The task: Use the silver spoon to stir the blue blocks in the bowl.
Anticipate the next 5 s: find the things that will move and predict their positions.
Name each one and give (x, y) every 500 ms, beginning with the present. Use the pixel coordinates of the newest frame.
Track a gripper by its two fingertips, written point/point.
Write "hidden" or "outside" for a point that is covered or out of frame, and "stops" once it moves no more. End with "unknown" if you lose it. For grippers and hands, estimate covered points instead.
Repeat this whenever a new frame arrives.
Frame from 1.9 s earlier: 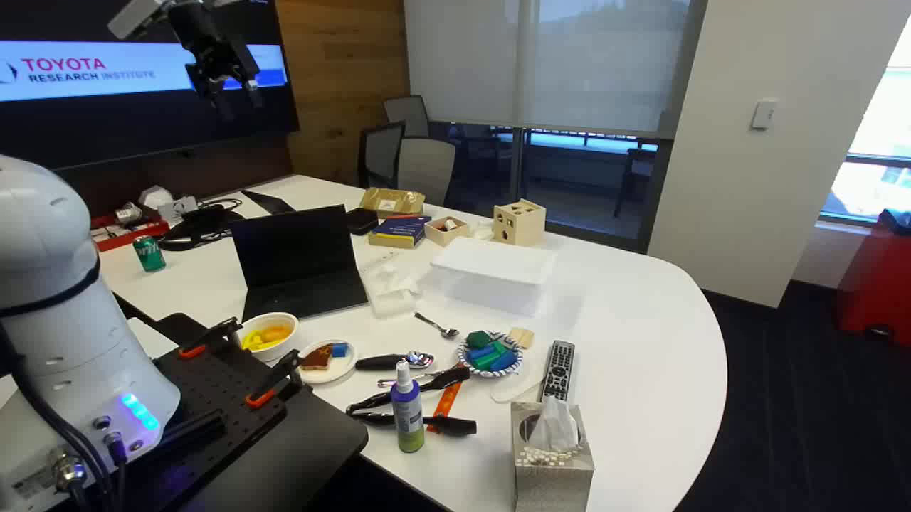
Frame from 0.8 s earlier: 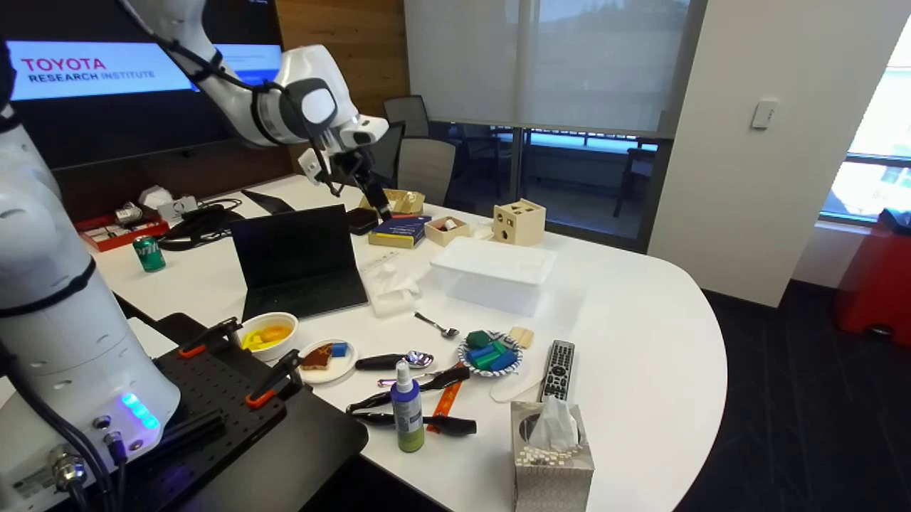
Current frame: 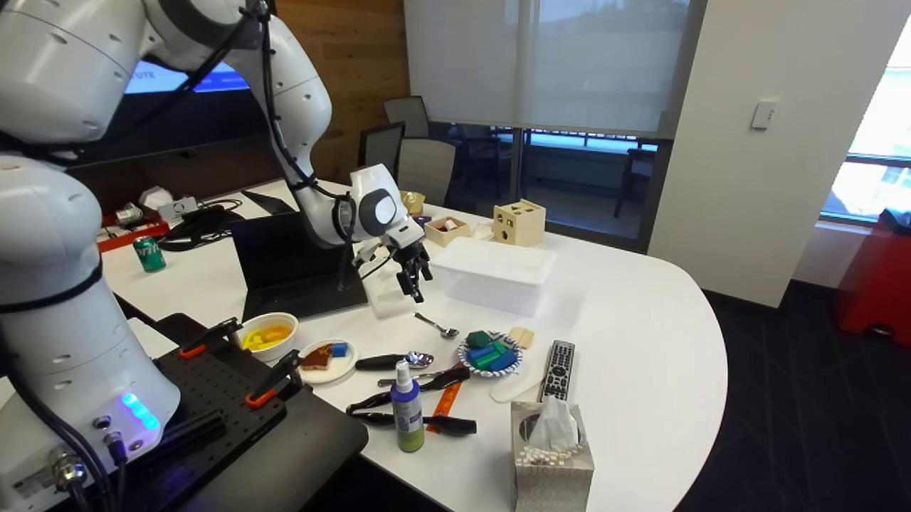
silver spoon: (437, 326) (437, 326) (437, 326) (437, 326) (437, 326) (439, 322) (445, 319) (451, 298) (457, 281) (463, 280) hidden
gripper: (421, 299)/(429, 279) (410, 322)/(426, 302) (418, 322)/(433, 302) (423, 321)/(439, 303) (427, 326)/(442, 310) (436, 321)/(441, 315) (441, 318)/(442, 317) (449, 302)/(450, 300) (453, 272)/(453, 270) (457, 289)/(457, 286) (452, 295)/(453, 292)

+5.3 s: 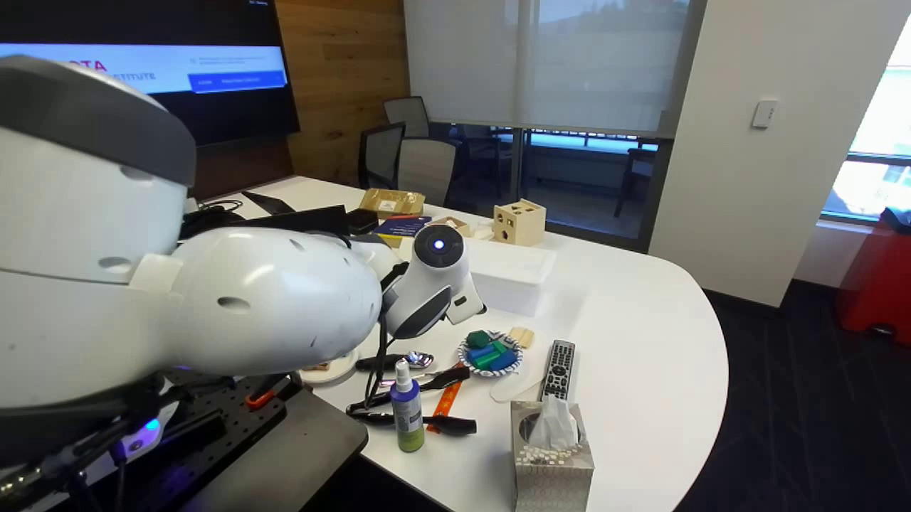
blue and white patterned bowl: (491, 354) (491, 354) (491, 354) (492, 355) (492, 357) (497, 363) (497, 363) (498, 365) (500, 372) stops
long green block: (490, 357) (490, 357) (490, 357) (490, 358) (490, 361) (491, 367) (491, 367) hidden (494, 377) stops
long blue block: (503, 361) (503, 361) (503, 361) (503, 363) (503, 366) (505, 371) (505, 371) (506, 373) (510, 380) stops
gripper: (448, 300)/(449, 297) (464, 309)/(465, 306) (469, 307)/(471, 305) (470, 321)/(472, 318) (467, 333)/(468, 331) (479, 330)/(480, 327) (479, 319)/(481, 316) (471, 338)/(473, 336) (475, 344)/(476, 342) (477, 329)/(478, 326) (477, 326)/(478, 324)

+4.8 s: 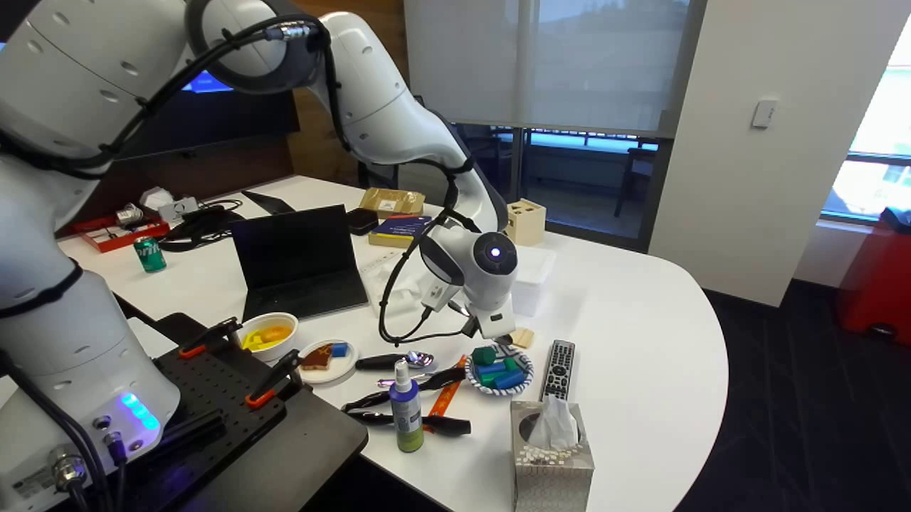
silver spoon: (490, 333) hidden hidden (466, 341) (468, 332) (474, 327) hidden hidden (457, 347) (469, 330) (462, 318)
long blue block: (510, 381) (509, 382) (507, 385) (501, 382) (495, 381) (495, 381) (495, 383) (489, 387) stops
gripper: (477, 326)/(478, 323) (472, 336)/(474, 334) (470, 354)/(471, 351) (464, 346)/(466, 344) (469, 333)/(470, 331) (471, 327)/(473, 324) (462, 337)/(464, 334) (456, 358)/(458, 355) (459, 353)/(460, 351) (463, 332)/(464, 329) (461, 317)/(461, 315)

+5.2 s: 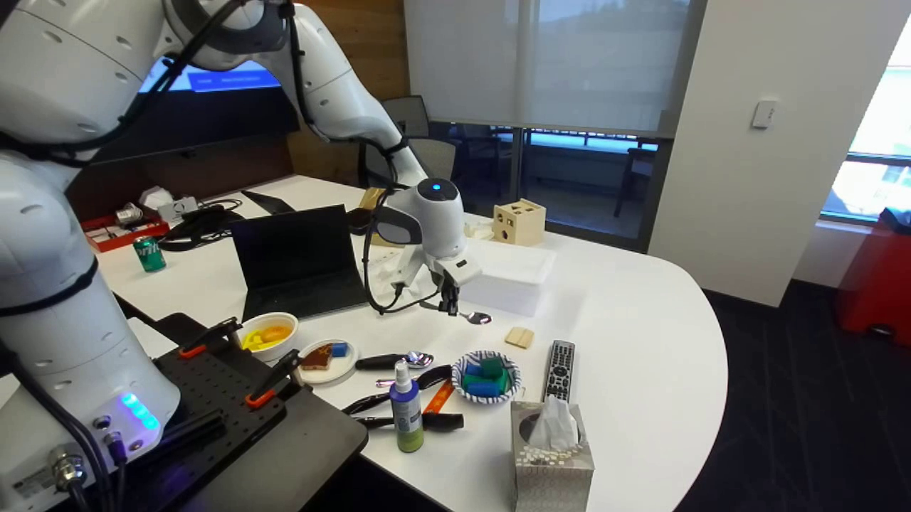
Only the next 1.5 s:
silver spoon: (458, 313) (446, 326) (446, 335) (444, 340)
gripper: (454, 315)/(454, 313) (441, 328)/(441, 327) (445, 335)/(446, 330) (447, 327)/(449, 309)

